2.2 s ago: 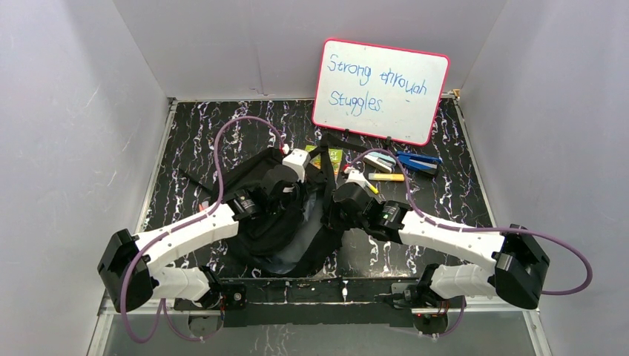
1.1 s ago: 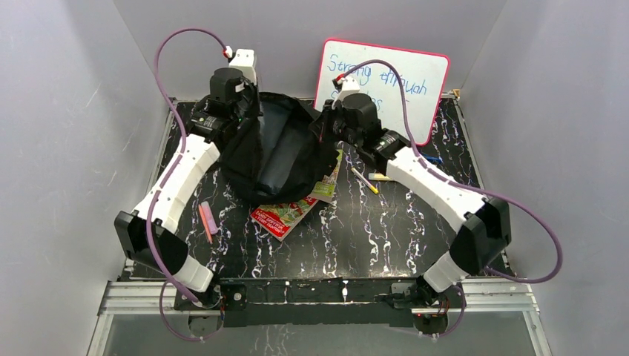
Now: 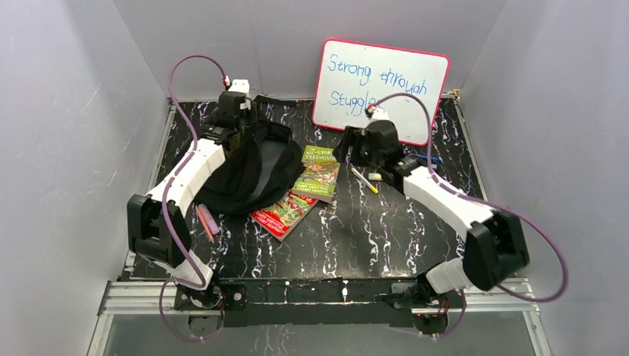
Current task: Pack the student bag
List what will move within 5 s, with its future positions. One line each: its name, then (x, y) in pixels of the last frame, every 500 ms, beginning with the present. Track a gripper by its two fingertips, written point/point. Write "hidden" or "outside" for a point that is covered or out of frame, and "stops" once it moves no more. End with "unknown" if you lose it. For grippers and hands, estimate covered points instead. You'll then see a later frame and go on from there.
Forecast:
black backpack: (244, 168) (240, 168) (237, 167) (235, 167) (234, 167) (231, 167) stops
green book: (317, 173) (318, 174) (318, 174) (318, 174) (318, 174) (321, 177) (325, 182) (331, 189) (336, 195) (340, 197) (351, 203)
white and yellow marker: (365, 180) (365, 180) (365, 180) hidden hidden hidden hidden hidden (371, 182) (373, 182) (377, 183)
robot's left gripper: (236, 129)/(248, 129) (307, 136)/(319, 139) (308, 141)/(320, 143) (301, 147)/(313, 149) (304, 158)/(316, 159) (304, 171)/(316, 172) (305, 175)/(317, 175) (309, 190)/(320, 191) (312, 199)/(323, 199) (319, 203)/(323, 203) (328, 209)/(332, 209)
robot's right gripper: (334, 152)/(354, 153) (346, 184)/(365, 191) (342, 188)/(359, 196) (338, 189)/(356, 198) (333, 191)/(349, 203) (334, 178)/(346, 188) (338, 181)/(343, 185) (347, 194)/(352, 197) (352, 204)/(355, 206) (356, 205)/(358, 206) (365, 211)/(368, 212)

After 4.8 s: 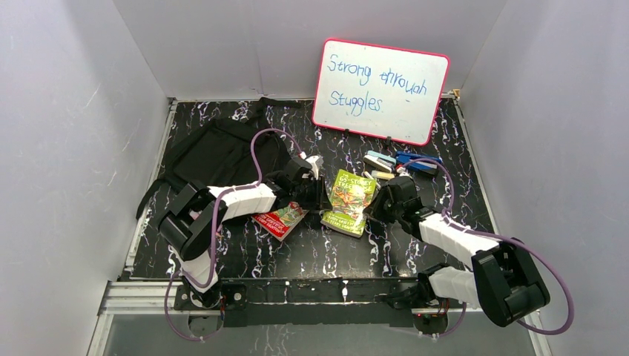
robot's left gripper: (328, 209)/(332, 209) (334, 208)/(337, 209) (330, 206)/(334, 207) (329, 201)/(329, 201) (325, 195)/(334, 198) (327, 204)/(337, 206) (329, 207)/(338, 209) (328, 209)/(341, 209) (330, 215)/(342, 214) (325, 198)/(337, 200) (324, 198)/(334, 200)
robot's right gripper: (365, 211)/(367, 212) (364, 212)/(378, 217) (365, 185)/(383, 189) (360, 174)/(383, 171) (366, 204)/(386, 214) (360, 214)/(373, 227) (363, 216)/(366, 219) (367, 218)/(367, 218) (368, 219)/(369, 219) (367, 212)/(367, 212) (361, 205)/(361, 205)

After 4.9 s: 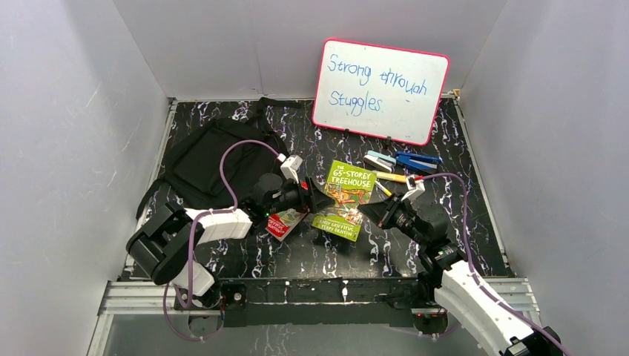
green book: (344, 201) (343, 201) (338, 199) (323, 190) (320, 202) (319, 204) (314, 207) (315, 206) (323, 195) (347, 176) (349, 186)
robot's left gripper: (322, 199)/(333, 201) (332, 199)/(334, 200) (326, 200)/(329, 201) (307, 189)/(309, 194) (302, 200)/(303, 206) (301, 201)/(302, 207) (299, 205)/(299, 211) (299, 205)/(299, 210) (296, 182)/(302, 196) (257, 157)/(275, 162) (259, 164)/(276, 167)
robot's right gripper: (361, 206)/(362, 206) (362, 204)/(363, 204) (374, 187)/(392, 186) (358, 184)/(373, 161) (342, 196)/(345, 164) (323, 209)/(322, 176) (324, 208)/(326, 185) (324, 212)/(325, 195) (333, 198)/(336, 190) (357, 184)/(364, 181) (356, 191)/(363, 188)

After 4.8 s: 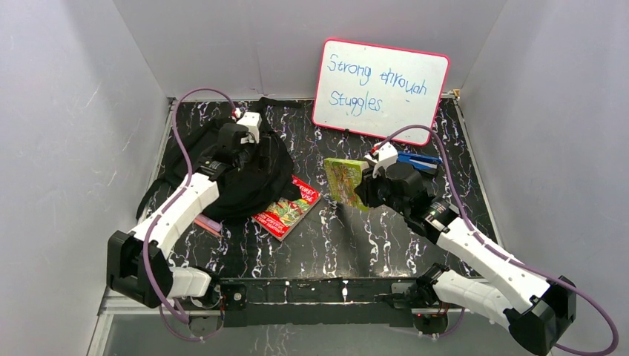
black backpack: (228, 166) (228, 166) (231, 168) (234, 169) (252, 171) (261, 169) (268, 168) stops
green book: (349, 184) (349, 189) (349, 187) (350, 186) (330, 171) (314, 170) (301, 164) (292, 161) (282, 163) (277, 166) (276, 168)
robot's left gripper: (250, 160)/(269, 163) (262, 170)/(274, 172) (264, 169)/(265, 169) (261, 150)/(261, 150) (266, 136)/(266, 136) (269, 125)/(269, 125) (278, 127)/(278, 127) (282, 128)/(282, 128) (281, 127)/(281, 127) (279, 127)/(279, 127) (269, 126)/(269, 126)
robot's right gripper: (356, 188)/(363, 186) (356, 193)/(363, 190) (354, 193)/(361, 191) (355, 189)/(362, 189) (340, 176)/(345, 177) (323, 173)/(327, 176) (309, 163)/(312, 168) (296, 159)/(299, 164) (279, 162)/(282, 166) (272, 161)/(279, 168) (276, 163)/(294, 172)

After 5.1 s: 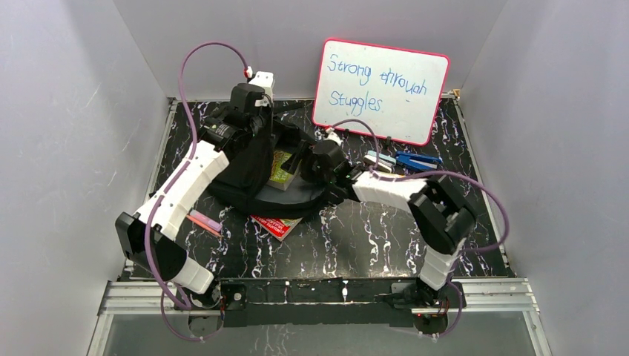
black backpack: (269, 168) (260, 163) (249, 158) stops
green book: (276, 168) (273, 167) (260, 160) hidden hidden hidden hidden hidden hidden hidden hidden
red book: (286, 208) (286, 208) (286, 208) (286, 208) (287, 208) (287, 208) (290, 208) (302, 205) (314, 202) (327, 199) (336, 198)
robot's left gripper: (267, 126)/(267, 126) (232, 113)/(232, 113) (228, 108)/(237, 106) (248, 165)/(260, 163) (258, 203)/(269, 201) (257, 207)/(269, 204) (263, 210)/(274, 209) (296, 217)/(307, 217) (289, 210)/(303, 208) (307, 199)/(319, 200) (316, 199)/(328, 200)
robot's right gripper: (284, 165)/(303, 173) (318, 171)/(338, 176) (329, 196)/(348, 200) (321, 203)/(340, 207) (318, 203)/(337, 207) (320, 202)/(339, 205) (321, 205)/(341, 208) (334, 203)/(355, 208) (335, 202)/(355, 206) (331, 202)/(349, 204) (346, 200)/(364, 202)

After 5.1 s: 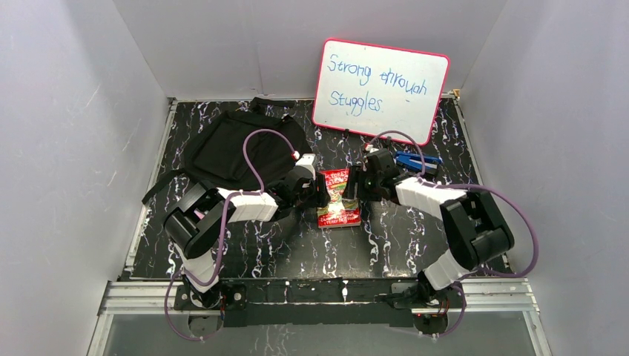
red book: (338, 198) (336, 199) (333, 202) (336, 208) (335, 205) (337, 204) (335, 203) (330, 203) (325, 211) (319, 218) (316, 222)
robot's left gripper: (317, 198)/(329, 200) (317, 198)/(329, 199) (305, 205)/(319, 203) (313, 208)/(324, 205) (317, 210)/(327, 208) (324, 207)/(326, 206) (324, 204)/(326, 204) (314, 199)/(315, 202) (305, 213)/(305, 216) (304, 219)/(304, 223) (303, 219)/(303, 223)
robot's right gripper: (343, 196)/(361, 197) (348, 198)/(354, 199) (350, 203)/(350, 203) (352, 205)/(352, 205) (350, 202)/(350, 203) (354, 203)/(357, 204) (365, 183)/(381, 183) (360, 180)/(373, 165) (354, 207)/(356, 182) (329, 228)/(329, 204) (328, 224)/(329, 210)

